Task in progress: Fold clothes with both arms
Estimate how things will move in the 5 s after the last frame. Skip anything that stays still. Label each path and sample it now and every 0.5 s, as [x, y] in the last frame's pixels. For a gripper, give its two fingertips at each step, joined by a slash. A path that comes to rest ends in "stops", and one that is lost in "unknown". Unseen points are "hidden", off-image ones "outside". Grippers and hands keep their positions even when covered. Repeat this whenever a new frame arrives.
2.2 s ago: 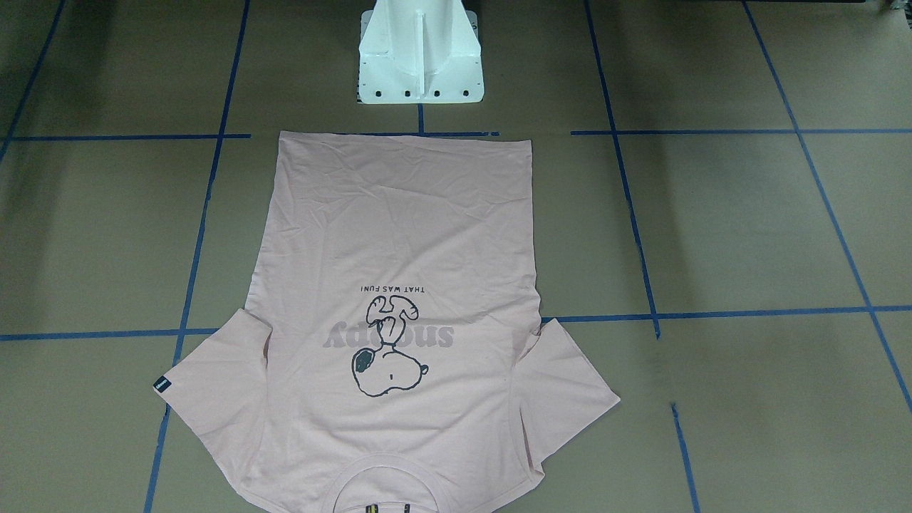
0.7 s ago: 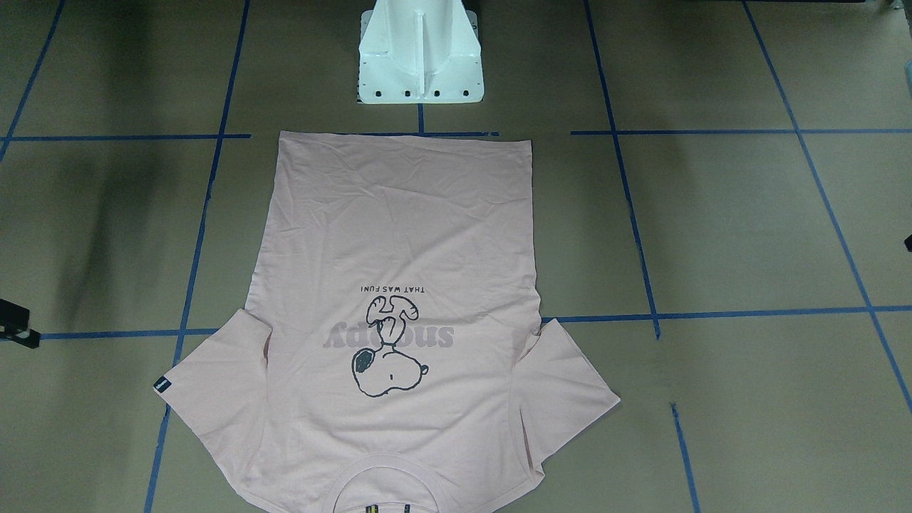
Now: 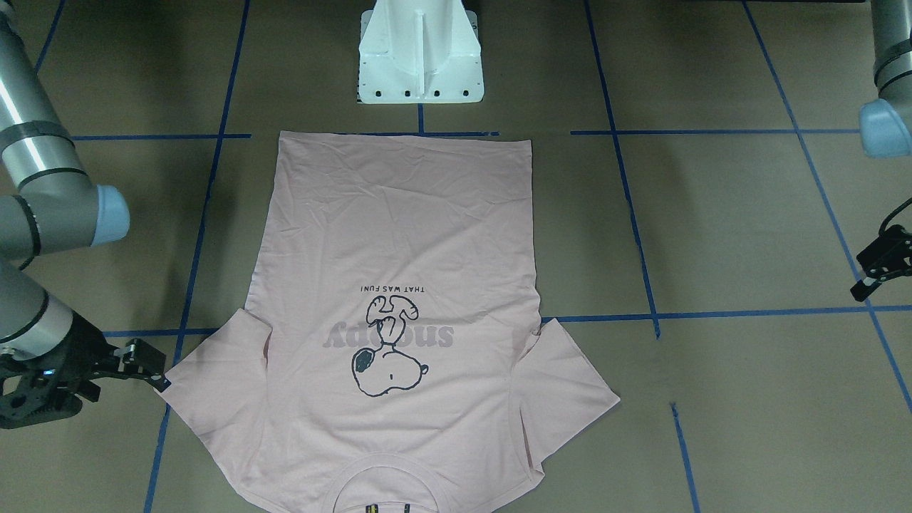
robot's left gripper: outside/[855, 303] [905, 328]/[843, 314] [905, 328]/[842, 314] [905, 328]/[842, 314] [905, 327]/[843, 313] [906, 325]/[843, 311] [904, 325]/[842, 312] [892, 328]/[831, 316] [759, 352]/[704, 350] [664, 380]/[610, 382] [642, 397]/[590, 399]
robot's right gripper: [167, 390]/[106, 402] [192, 383]/[135, 392] [188, 382]/[136, 389] [173, 389]/[164, 390] [199, 386]/[198, 387] [287, 375]/[286, 375] [328, 399]/[327, 399] [357, 393]/[313, 400] [323, 357]/[264, 357] [236, 314]/[172, 317] [220, 311]/[155, 314]

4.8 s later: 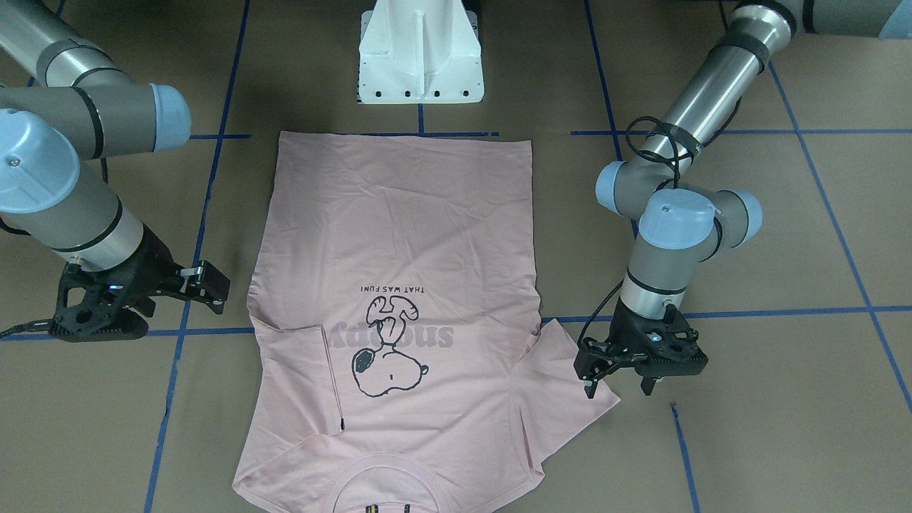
robot's left gripper: [644, 394]/[590, 396] [642, 399]/[592, 402] [635, 399]/[591, 401] [617, 403]/[602, 403] [613, 406]/[612, 406] [638, 409]/[638, 409] [596, 384]/[596, 384] [494, 348]/[494, 348] [455, 367]/[454, 367] [462, 363]/[434, 366] [509, 300]/[456, 300]
robot's right gripper: [222, 311]/[157, 314] [221, 311]/[156, 314] [221, 311]/[156, 314] [220, 312]/[155, 316] [219, 313]/[154, 316] [220, 313]/[155, 316] [220, 313]/[155, 316] [217, 313]/[152, 315] [216, 313]/[152, 316] [217, 313]/[153, 316] [234, 281]/[173, 281]

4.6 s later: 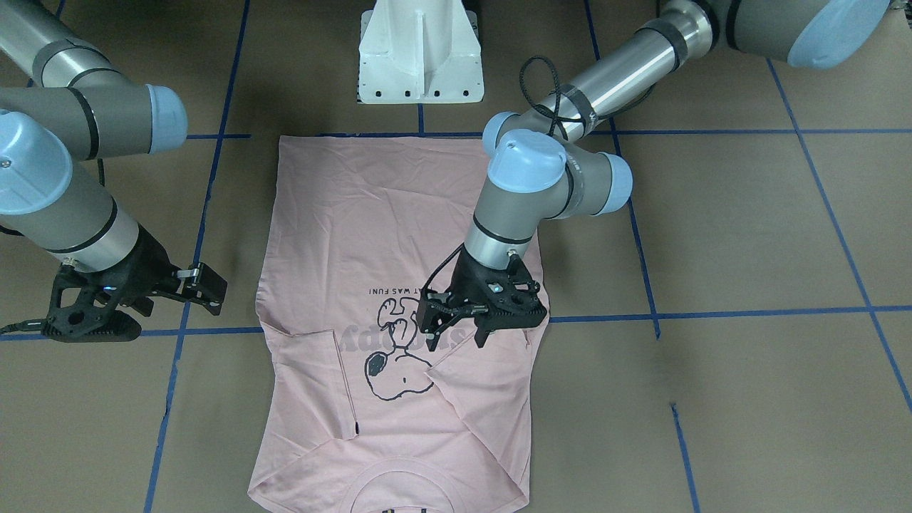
robot's left gripper: [474, 347]/[431, 350] [526, 282]/[472, 282] [577, 247]/[523, 248] [576, 240]/[523, 240] [568, 238]/[515, 238] [565, 237]/[512, 237] stops
robot's right gripper: [219, 312]/[154, 314] [244, 255]/[186, 254] [298, 187]/[249, 188] [324, 158]/[279, 157] [309, 156]/[266, 153] [306, 152]/[263, 149] [305, 150]/[270, 148] [293, 151]/[284, 150] [289, 150]/[289, 150] [301, 149]/[272, 147] [305, 148]/[261, 145]

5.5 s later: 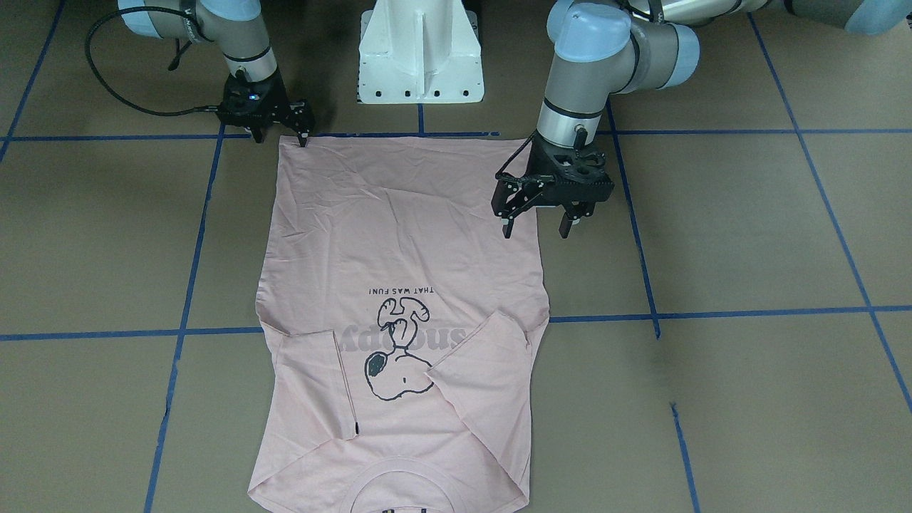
pink Snoopy T-shirt: [402, 328] [400, 327] [398, 326] [398, 326] [398, 326] [398, 326] [398, 326] [398, 326] [398, 325] [398, 324] [402, 294]
robot's left gripper: [560, 238]/[508, 237] [560, 238]/[507, 237] [560, 235]/[509, 235] [537, 180]/[494, 186] [532, 148]/[494, 158] [542, 146]/[504, 157] [537, 144]/[503, 153] [531, 141]/[502, 148] [518, 145]/[512, 147] [514, 135]/[513, 135] [516, 98]/[515, 98]
robot's right gripper: [303, 148]/[264, 145] [290, 148]/[284, 148] [292, 145]/[290, 145] [298, 143]/[296, 143] [300, 142]/[298, 142] [300, 142]/[299, 142] [300, 141]/[299, 141] [301, 141]/[299, 141] [301, 141]/[299, 141] [300, 136]/[299, 137] [304, 117]/[303, 117]

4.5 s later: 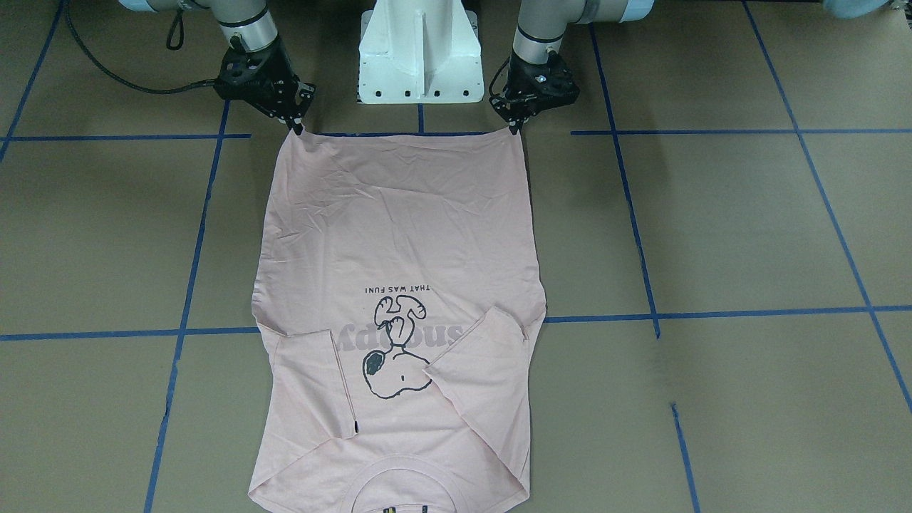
pink Snoopy T-shirt: [398, 323] [402, 293] [406, 263] [410, 233] [413, 266] [415, 297] [413, 305] [411, 314] [411, 320] stops
robot's left gripper: [514, 135]/[513, 135] [516, 97]/[515, 97] [516, 53]/[515, 53] [516, 46]/[515, 46] [526, 93]/[525, 93] [546, 175]/[545, 175] [570, 264]/[569, 264] [579, 309]/[578, 309] [580, 334]/[579, 334] [586, 347]/[585, 347] [583, 348]/[582, 348]
robot's right gripper: [300, 136]/[299, 136] [304, 116]/[303, 116] [285, 69]/[284, 70] [286, 65]/[285, 66] [285, 134]/[284, 134] [276, 235]/[274, 235] [268, 314]/[267, 314] [262, 375]/[260, 375] [280, 390]/[278, 390] [278, 403]/[276, 403] [278, 409]/[277, 409]

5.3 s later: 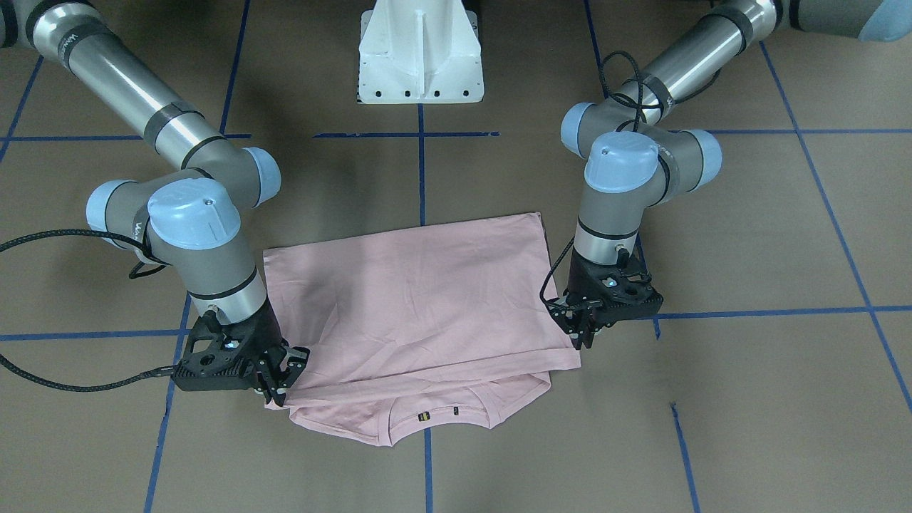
pink Snoopy T-shirt: [415, 326] [415, 326] [415, 326] [415, 326] [415, 326] [413, 324] [394, 290] [375, 257] [360, 231] [354, 219] [351, 212]
robot's left gripper: [582, 348]/[579, 348] [590, 339]/[551, 344] [582, 323]/[529, 328] [580, 321]/[528, 327] [582, 321]/[529, 327] [582, 321]/[530, 327] [583, 321]/[531, 327] [583, 321]/[531, 327] [581, 320]/[529, 325] [554, 298]/[503, 303] [523, 222]/[479, 233]
robot's right gripper: [282, 407]/[280, 407] [300, 368]/[262, 372] [275, 296]/[224, 296] [289, 273]/[240, 272] [299, 264]/[253, 264] [290, 265]/[265, 265] [275, 258]/[274, 258] [280, 177]/[280, 177] [302, 104]/[301, 104] [326, 83]/[303, 89] [327, 110]/[284, 120]

